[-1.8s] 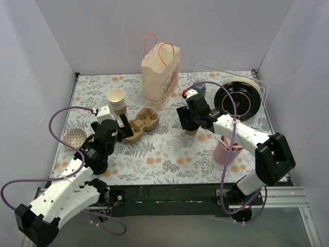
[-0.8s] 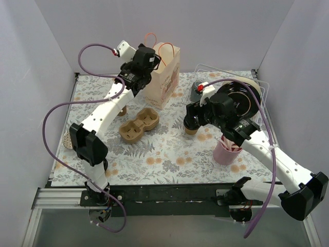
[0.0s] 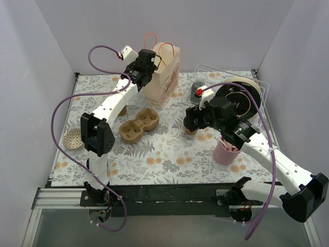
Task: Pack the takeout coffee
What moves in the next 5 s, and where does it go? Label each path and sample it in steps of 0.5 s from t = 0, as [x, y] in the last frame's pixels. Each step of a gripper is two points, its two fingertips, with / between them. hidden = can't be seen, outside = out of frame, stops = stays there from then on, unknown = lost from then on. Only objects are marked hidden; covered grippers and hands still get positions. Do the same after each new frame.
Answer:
paper bag with orange handles: [161, 75] [165, 74] [157, 65] [151, 73] [148, 126] [157, 141] [153, 143] [155, 137] [158, 135] [166, 135] [171, 138]
robot's left gripper: [143, 72]/[148, 66] [147, 64]/[147, 63] [139, 43]/[139, 43] [127, 49]/[128, 48] [134, 97]/[134, 97] [136, 119]/[136, 119] [135, 122]/[136, 121] [134, 126]/[137, 118] [135, 129]/[142, 117] [131, 122]/[142, 113] [123, 120]/[137, 112]
robot's right gripper: [185, 121]/[199, 113] [184, 121]/[198, 113] [186, 116]/[201, 108] [196, 108]/[211, 102] [203, 115]/[218, 109] [193, 127]/[205, 121] [187, 131]/[197, 127] [180, 137]/[189, 133] [180, 132]/[189, 129] [189, 125]/[189, 125] [195, 125]/[195, 125]

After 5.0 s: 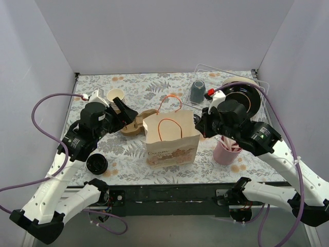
robot's left gripper: [123, 120]/[137, 112] [127, 113]/[136, 103] [134, 116]/[141, 107] [131, 120]/[142, 113] [134, 123]/[145, 118] [135, 123]/[144, 119] [135, 122]/[143, 119] [134, 123]/[144, 120] [135, 122]/[143, 120] [135, 121]/[141, 119] [134, 118]/[141, 116]

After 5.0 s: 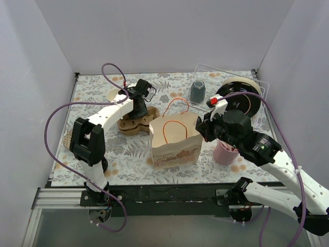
brown pulp cup carrier: [138, 118] [143, 94] [152, 87] [162, 98] [162, 104] [167, 110] [167, 115] [167, 115] [167, 110] [167, 106] [167, 107]
robot's left gripper: [134, 118]/[141, 116] [137, 93]/[144, 90] [146, 83]/[151, 79] [156, 102]/[158, 97] [156, 109]/[158, 103] [161, 115]/[163, 109] [161, 119]/[163, 114] [160, 120]/[162, 115] [160, 114]/[163, 108] stops
robot's right gripper: [196, 127]/[196, 127] [194, 126]/[194, 126] [192, 125]/[192, 125] [191, 125]/[191, 125] [191, 125]/[191, 125] [191, 125]/[191, 125] [191, 125]/[191, 125] [192, 124]/[192, 124] [192, 125]/[196, 123] [182, 135]/[187, 124] [176, 132]/[176, 132]

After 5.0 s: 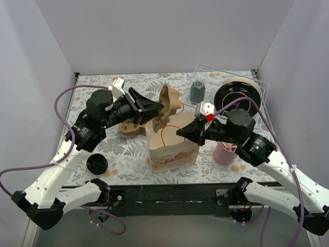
paper bag with orange handles: [173, 142] [174, 147] [174, 147] [173, 145] [175, 147] [177, 149] [178, 151] [181, 153] [181, 153] [182, 146] [178, 139]
brown pulp cup carrier: [167, 107] [166, 111] [168, 102] [170, 87] [166, 95] [161, 103] [156, 105] [147, 105] [145, 107] [149, 103] [138, 91]
robot's left gripper: [160, 111]/[163, 105] [159, 117]/[161, 111] [161, 115]/[164, 109] [163, 90]/[167, 84] [157, 102]/[161, 95] [154, 113]/[158, 107] [152, 104]/[156, 99] [141, 103]/[146, 99] [139, 109]/[144, 105] [144, 108]/[148, 105] [131, 92]/[136, 88]
robot's right gripper: [176, 132]/[176, 132] [178, 133]/[178, 133] [176, 132]/[176, 132] [178, 125]/[178, 125] [181, 127]/[181, 127] [179, 131]/[181, 128] [191, 127]/[197, 118] [193, 120]/[203, 113] [194, 128]/[201, 123] [194, 118]/[194, 118] [185, 109]/[185, 109]

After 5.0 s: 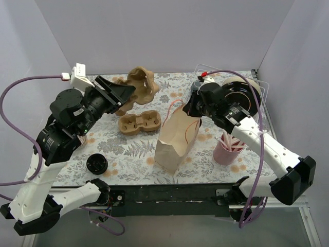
paper bag with orange handles: [177, 139] [175, 138] [163, 142] [160, 135] [158, 128] [158, 129] [160, 131] stops
brown pulp cup carrier: [137, 90] [136, 84] [136, 82] [137, 81] [139, 79] [151, 89] [158, 100] [158, 99] [152, 99] [152, 101] [154, 105]
robot's left gripper: [129, 91]/[134, 86] [129, 87]/[133, 81] [128, 86]/[132, 79] [126, 85]/[130, 79] [130, 82]/[135, 76] [142, 93]/[146, 86] [152, 105]/[156, 99] [152, 104]/[155, 97] [145, 103]/[148, 96] [145, 105]/[147, 98] [148, 110]/[151, 103]
robot's right gripper: [184, 108]/[184, 108] [176, 102]/[176, 102] [175, 106]/[175, 106] [173, 105]/[173, 105] [175, 101]/[183, 103] [172, 106]/[178, 104] [175, 107]/[179, 106] [178, 107]/[178, 107] [176, 100]/[182, 96] [168, 96]/[170, 84] [158, 91]/[158, 90]

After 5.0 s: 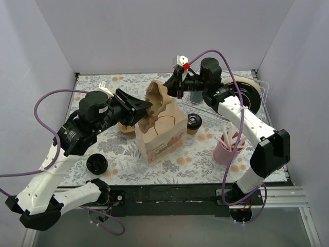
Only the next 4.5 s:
paper bag with orange handles: [161, 132] [163, 127] [165, 127] [165, 127] [164, 127] [163, 128] [159, 130] [155, 131] stops
brown pulp cup carrier: [154, 105] [156, 105] [160, 102] [159, 105] [157, 109] [155, 112] [156, 116] [155, 121] [153, 124] [153, 125]
robot's left gripper: [148, 110]/[151, 104] [147, 109]/[150, 103] [155, 106]/[157, 99] [153, 115]/[156, 109] [151, 112]/[155, 106] [150, 115]/[155, 108] [150, 119]/[156, 114] [151, 121]/[158, 118] [149, 125]/[156, 123] [149, 124]/[156, 122]
robot's right gripper: [157, 90]/[157, 90] [163, 87]/[163, 87] [165, 87]/[165, 87] [165, 87]/[165, 87] [165, 88]/[165, 88] [168, 87]/[168, 87] [169, 86]/[169, 86] [168, 86]/[168, 86] [169, 93]/[169, 93] [169, 95]/[170, 94]

